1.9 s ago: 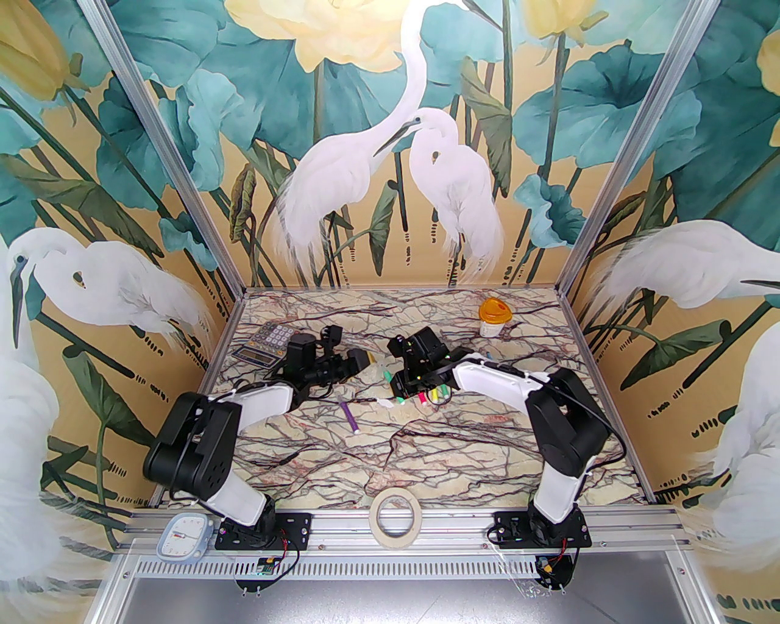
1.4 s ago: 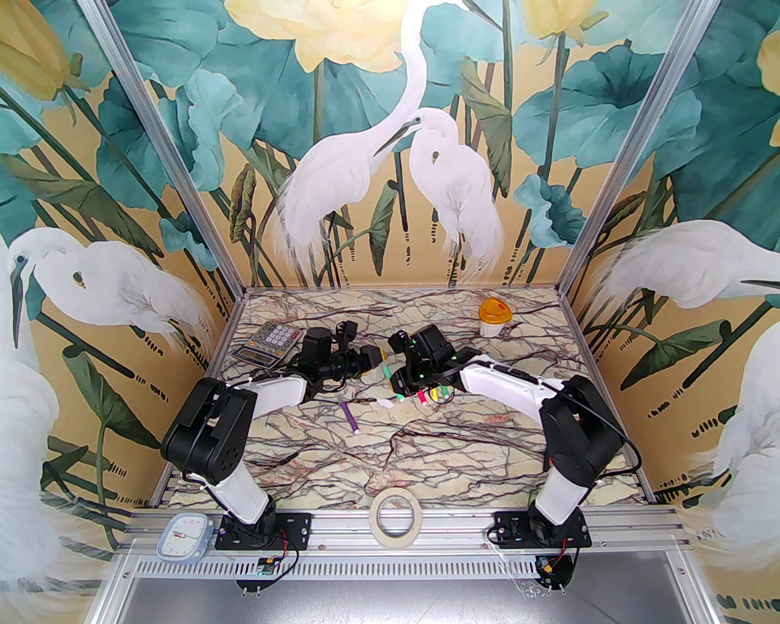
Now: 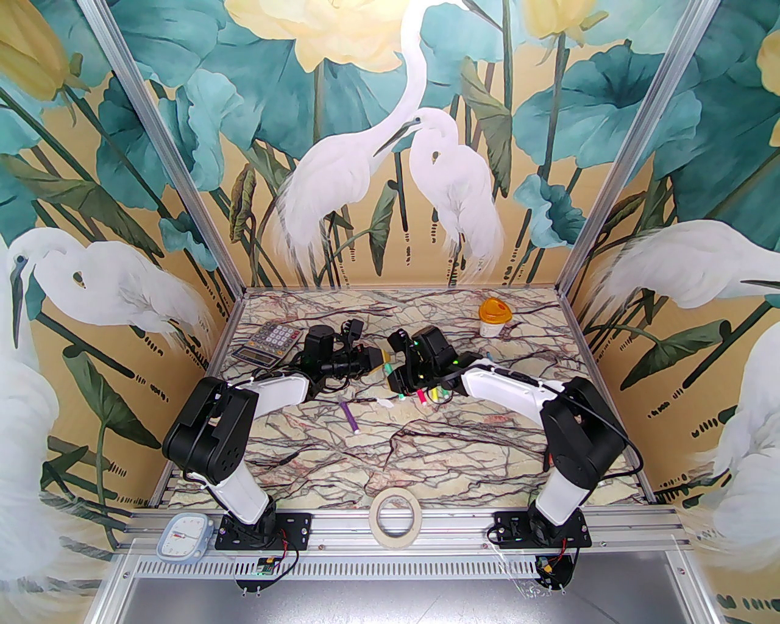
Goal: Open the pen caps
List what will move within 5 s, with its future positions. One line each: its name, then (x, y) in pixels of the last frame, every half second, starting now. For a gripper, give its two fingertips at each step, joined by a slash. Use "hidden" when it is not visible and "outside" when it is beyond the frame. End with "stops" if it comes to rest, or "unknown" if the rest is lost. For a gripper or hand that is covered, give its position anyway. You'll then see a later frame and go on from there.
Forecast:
green highlighter pen: (394, 381) (399, 383) (408, 402) (414, 386) (416, 383) stops
left gripper: (388, 356)/(383, 361) (389, 356)/(384, 360) (377, 330)/(372, 335) (381, 349)/(378, 353) (386, 358)/(383, 363) (392, 362)/(389, 367) (394, 364)/(389, 369) (396, 366)/(390, 372) (379, 364)/(374, 370) (363, 362)/(357, 369) (346, 360)/(341, 368)
right gripper: (391, 386)/(397, 384) (396, 388)/(402, 385) (408, 409)/(414, 407) (411, 391)/(417, 389) (412, 388)/(418, 385) (416, 386)/(422, 384) (413, 388)/(422, 384) (411, 389)/(423, 384) (401, 389)/(413, 385) (391, 390)/(403, 386) (381, 390)/(394, 386)

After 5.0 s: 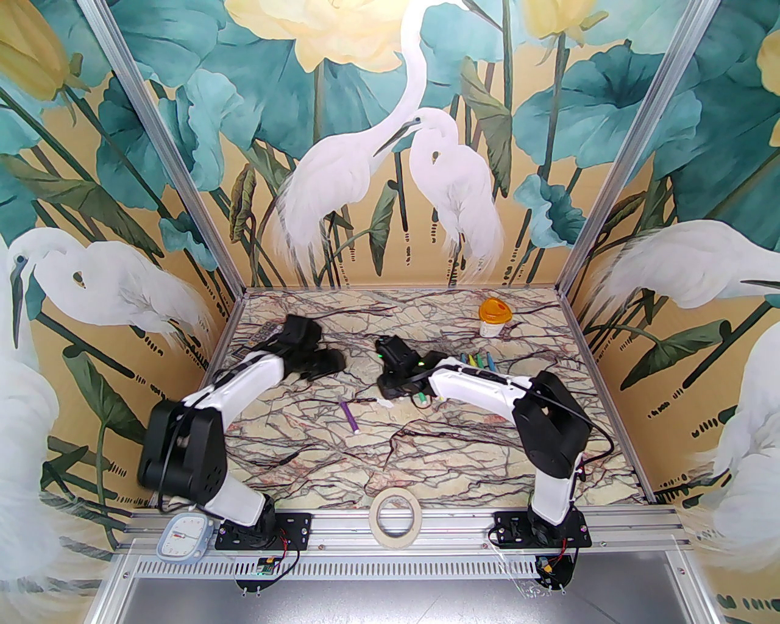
purple highlighter pen: (349, 416) (349, 416) (350, 415) (355, 413) (360, 410) (369, 385) stops
clear pen cap: (340, 399) hidden hidden hidden hidden (360, 367) (358, 363) (352, 367) stops
left gripper: (346, 360)/(341, 368) (324, 365)/(320, 375) (307, 369)/(303, 380) (310, 369)/(305, 380) (312, 369)/(307, 380) (323, 362)/(317, 373) (351, 362)/(344, 372) (359, 358)/(352, 368) stops
right gripper: (381, 390)/(394, 386) (360, 407)/(372, 403) (345, 420)/(355, 416) (350, 417)/(359, 414) (356, 414)/(362, 411) (368, 389)/(374, 386) (369, 388)/(375, 385) (364, 390)/(371, 388) stops

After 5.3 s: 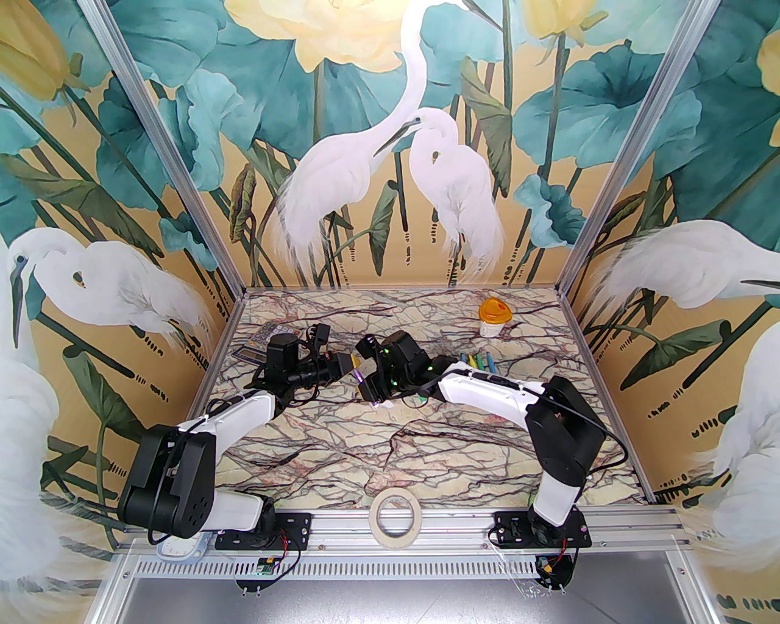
purple highlighter pen: (363, 385) (363, 385) (379, 387) (395, 390) (407, 391) stops
clear pen cap: (351, 367) (350, 366) hidden hidden hidden hidden hidden hidden hidden hidden (374, 377)
left gripper: (357, 360)/(352, 367) (356, 358)/(351, 366) (355, 358)/(351, 365) (355, 358)/(351, 365) (357, 359)/(353, 365) (370, 363)/(366, 369) (381, 367)/(376, 372) (383, 369)/(377, 375) (372, 365)/(366, 373) (361, 361)/(356, 371) (350, 357)/(346, 369)
right gripper: (362, 390)/(368, 388) (361, 389)/(367, 386) (376, 391)/(383, 389) (392, 394)/(398, 392) (405, 396)/(411, 393) (407, 395)/(413, 392) (407, 392)/(414, 390) (402, 385)/(413, 381) (426, 376)/(435, 370) (449, 367)/(456, 359) (473, 358)/(478, 347)

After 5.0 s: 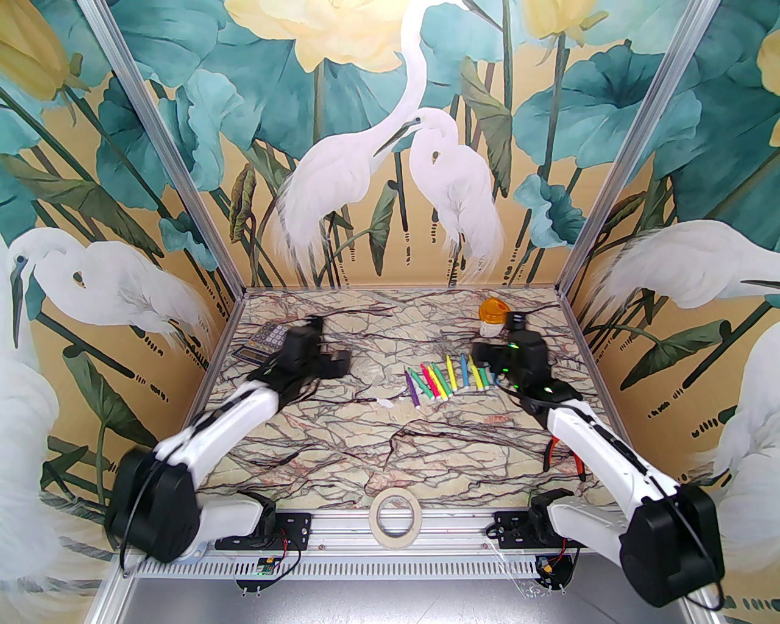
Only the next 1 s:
left gripper: (350, 357)/(346, 369) (332, 357)/(327, 365) (314, 356)/(307, 362)
right gripper: (473, 358)/(478, 347) (484, 361)/(489, 350) (495, 364)/(501, 353)

